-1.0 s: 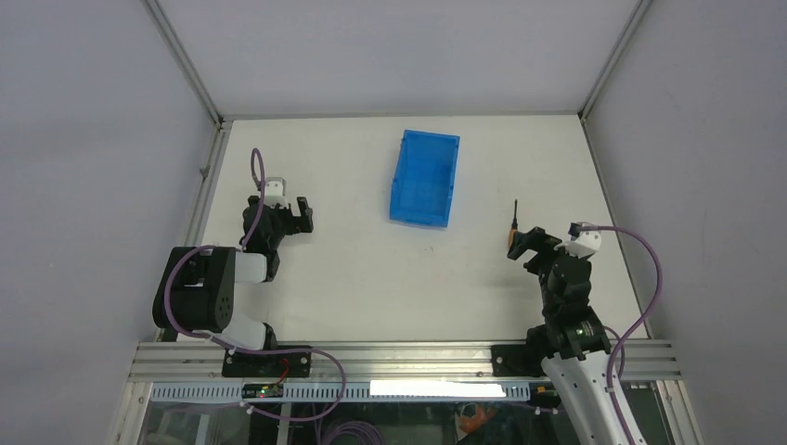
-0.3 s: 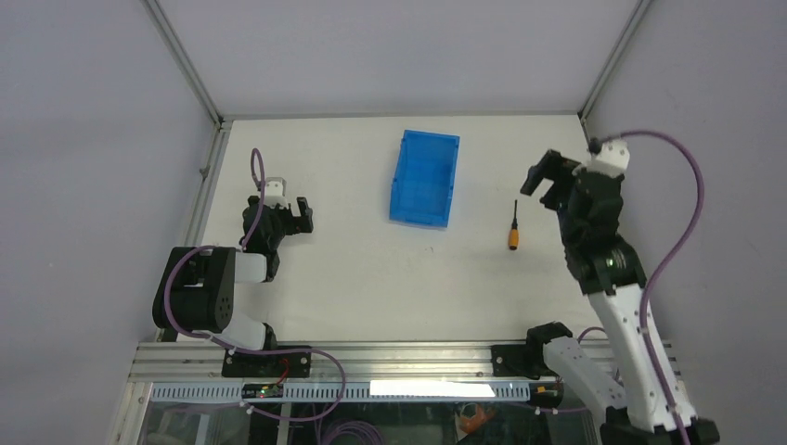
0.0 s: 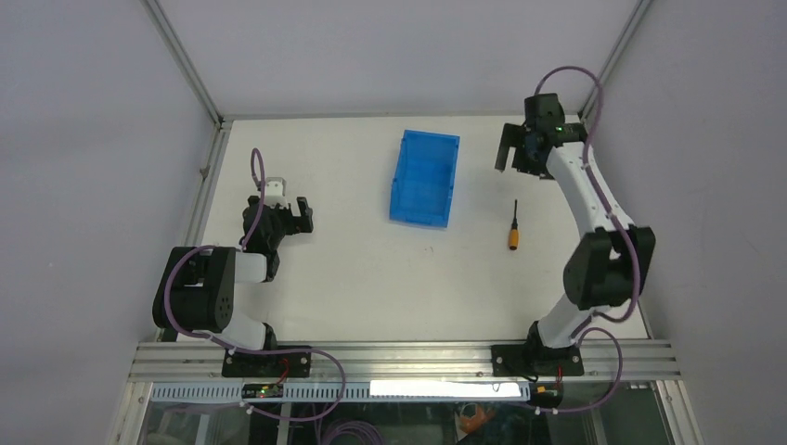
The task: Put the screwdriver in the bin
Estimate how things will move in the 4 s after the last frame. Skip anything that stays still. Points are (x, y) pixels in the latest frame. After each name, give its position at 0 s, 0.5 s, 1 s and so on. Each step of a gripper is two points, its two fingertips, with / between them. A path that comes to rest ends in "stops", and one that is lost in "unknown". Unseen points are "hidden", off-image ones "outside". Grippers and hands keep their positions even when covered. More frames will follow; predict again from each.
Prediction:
orange-handled screwdriver: (514, 226) (514, 226) (518, 185) (500, 166) (423, 166) (420, 188) stops
robot's right gripper: (504, 168)/(541, 175) (504, 231)/(518, 234) (517, 193)/(519, 193) (502, 173)/(506, 174) (414, 169)/(417, 170) (415, 194)/(424, 195) (413, 172)/(431, 173) (445, 176)/(482, 172) (487, 220)/(522, 225)

